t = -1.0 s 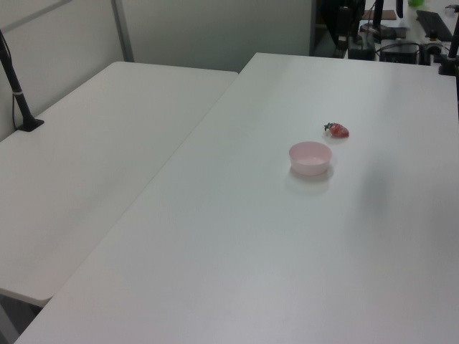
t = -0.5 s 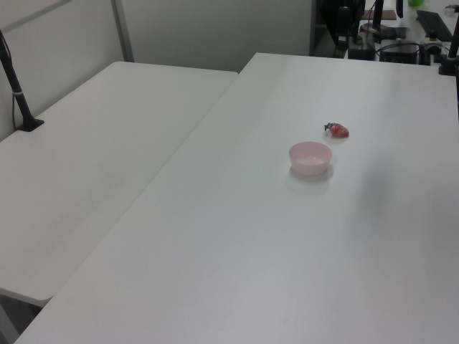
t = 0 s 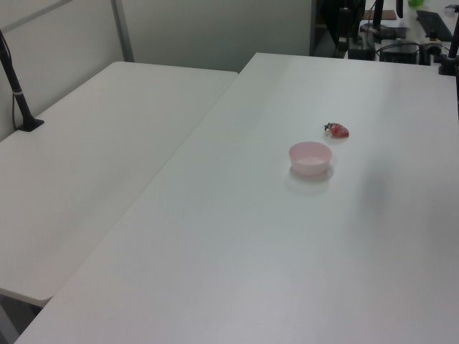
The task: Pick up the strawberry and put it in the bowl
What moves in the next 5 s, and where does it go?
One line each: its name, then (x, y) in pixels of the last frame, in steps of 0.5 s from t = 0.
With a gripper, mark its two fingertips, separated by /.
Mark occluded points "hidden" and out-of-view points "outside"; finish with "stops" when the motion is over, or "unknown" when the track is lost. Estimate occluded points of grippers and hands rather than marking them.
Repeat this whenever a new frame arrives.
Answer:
red strawberry: (337, 130) (337, 130) (337, 130) (338, 131) (335, 132) (326, 132) (315, 134) (312, 158) (316, 161) stops
gripper: (352, 38)/(342, 51) (361, 48)/(361, 64) (355, 87)/(353, 104) (345, 117)/(343, 134) (336, 131)/(332, 142) (325, 129)/(322, 137) (312, 137)/(309, 143) (311, 137)/(302, 152) (324, 103)/(312, 120) (361, 47)/(346, 59) (353, 48)/(343, 62)

